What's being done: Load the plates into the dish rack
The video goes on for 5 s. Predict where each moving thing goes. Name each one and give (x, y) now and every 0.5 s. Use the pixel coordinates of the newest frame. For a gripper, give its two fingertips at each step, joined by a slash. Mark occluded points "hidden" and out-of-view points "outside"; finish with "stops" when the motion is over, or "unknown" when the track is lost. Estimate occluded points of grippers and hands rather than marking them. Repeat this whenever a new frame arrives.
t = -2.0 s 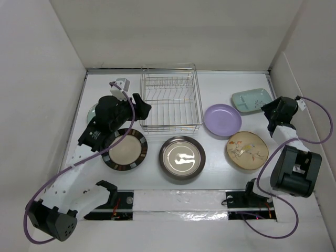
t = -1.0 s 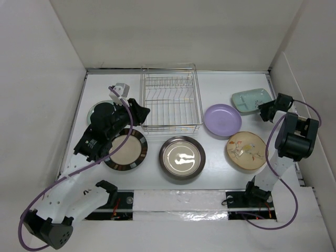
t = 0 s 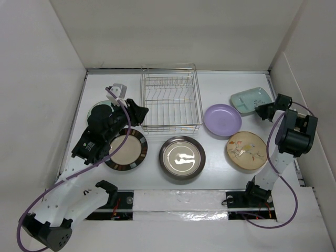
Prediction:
green rectangular divided plate: (251, 100) (253, 86) (228, 68) (200, 75) (190, 88) (187, 91) (187, 101) (182, 89) (182, 98) (186, 85) (199, 81)
robot's left gripper: (143, 107)/(148, 108) (143, 108)/(148, 108) (143, 108)/(150, 109) (160, 106)/(169, 106) (170, 87)/(179, 85) (179, 85)/(180, 85) (177, 95)/(178, 95) (172, 84)/(173, 83) (169, 92)/(173, 89) (144, 89)/(151, 87) (136, 102)/(140, 102)
robot's right gripper: (257, 109)/(257, 109) (261, 95)/(261, 95) (241, 62)/(241, 62) (210, 74)/(210, 74) (202, 86)/(202, 86) (197, 89)/(197, 89) (187, 88)/(195, 89) (188, 94)/(195, 93) (188, 99)/(189, 99) (192, 87)/(194, 88) (204, 82)/(207, 83)

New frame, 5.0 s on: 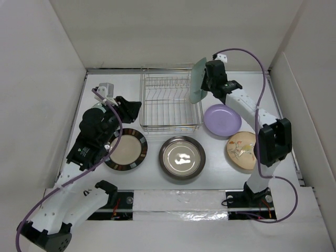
green rectangular divided plate: (199, 81) (197, 78) (193, 78) (194, 77) (192, 79) (190, 82) stops
purple plate: (223, 120) (223, 120) (223, 120) (223, 120) (223, 120) (223, 120) (223, 120) (223, 120) (223, 120) (224, 113) (212, 56)
robot's left gripper: (136, 102)/(140, 102) (138, 107)/(144, 108) stops
robot's right gripper: (204, 82)/(207, 83) (202, 77)/(204, 77) (196, 75)/(199, 75) (197, 75)/(200, 75) (197, 76)/(199, 76) (192, 83)/(195, 82) (190, 68)/(204, 69) (245, 111)/(251, 114) (235, 122)/(240, 126) (238, 120)/(238, 120) (234, 60)/(234, 60)

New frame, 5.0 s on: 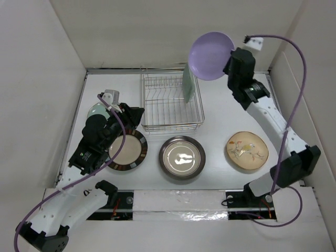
purple plate: (212, 56) (196, 63) (190, 68) (187, 78) (185, 80) stops
cream plate with metallic rim: (182, 157) (182, 157) (182, 157) (182, 157) (182, 157) (182, 157) (182, 157) (182, 157) (179, 158) (182, 165) (176, 119)
robot's right gripper: (234, 60)/(234, 60) (204, 56)/(204, 56) (196, 59)/(196, 59) (189, 69)/(189, 69) (187, 74)/(187, 74) (183, 70)/(197, 66) (203, 116)/(203, 116) (195, 157)/(206, 159) (193, 160)/(195, 161) (198, 163)/(198, 163) (197, 117)/(197, 117)

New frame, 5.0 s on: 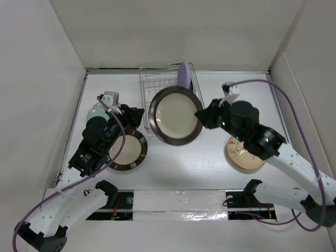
cream plate with metallic rim: (176, 115) (179, 72) (179, 65) (176, 77) (175, 79) (173, 80) (170, 81) stops
tan plate with bird pattern: (247, 151) (247, 151) (247, 151) (247, 151) (247, 151) (247, 151) (247, 151) (247, 151) (247, 151) (246, 150) (228, 139)
robot's left gripper: (137, 108)/(143, 108) (136, 108)/(142, 109) (137, 108)/(143, 109) (137, 108)/(143, 109) (137, 108)/(143, 109) (137, 108)/(143, 109) (137, 108)/(143, 109) (142, 109)/(147, 110) (153, 115)/(155, 115) (155, 121)/(157, 122) (153, 121)/(155, 122)
robot's right gripper: (197, 111)/(197, 111) (193, 58)/(194, 58) (190, 60)/(190, 60) (184, 69)/(184, 69) (182, 72)/(182, 72) (172, 79)/(175, 79) (161, 81)/(177, 80) (229, 86)/(229, 86) (270, 139)/(276, 151) (262, 144)/(267, 158) (244, 133)/(248, 144)

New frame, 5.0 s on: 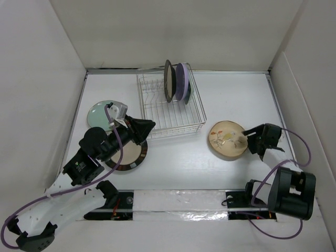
tan plate with bird pattern: (228, 139) (224, 136) (225, 130) (238, 115) (193, 69) (161, 62) (162, 66) (163, 70) (164, 74) (162, 80) hidden
robot's left gripper: (153, 121)/(155, 122) (153, 120)/(156, 121) (151, 117)/(153, 118) (151, 116)/(154, 117) (147, 113)/(150, 114) (143, 110)/(145, 110) (139, 110)/(141, 110) (142, 116)/(147, 115) (141, 118)/(147, 117) (138, 121)/(145, 120) (145, 123)/(151, 121)
robot's right gripper: (243, 132)/(247, 143) (236, 137)/(240, 143) (235, 139)/(236, 140) (258, 117)/(258, 117) (210, 61)/(210, 62) (175, 51)/(176, 51) (160, 61)/(160, 61) (165, 62)/(165, 62) (167, 63)/(167, 63) (164, 70)/(164, 70) (168, 73)/(168, 73)

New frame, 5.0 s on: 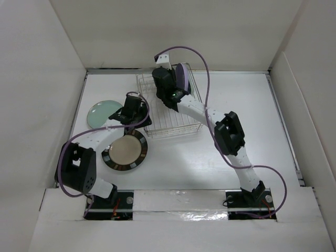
cream plate with dark striped rim: (124, 150) (124, 150) (124, 150) (124, 150) (124, 150) (124, 150) (124, 150) (127, 157) (130, 171) (145, 109) (153, 59)
wire dish rack: (170, 101) (172, 103) (174, 104) stops
robot's left gripper: (144, 123)/(151, 121) (151, 117)/(157, 115) (147, 114)/(154, 112) (134, 88)/(136, 88) (129, 93)/(135, 93) (136, 97)/(142, 97) (139, 100)/(146, 102) (139, 100)/(145, 101) (129, 94)/(138, 95) (102, 97)/(112, 99) (121, 110)/(127, 110)
robot's right gripper: (167, 73)/(167, 73) (169, 81)/(169, 81) (160, 88)/(170, 86) (166, 88)/(168, 88) (139, 167)/(148, 166) (131, 166)/(139, 171) (135, 157)/(137, 162) (138, 158)/(138, 158) (145, 171)/(145, 171) (162, 107)/(162, 107) (164, 62)/(164, 62)

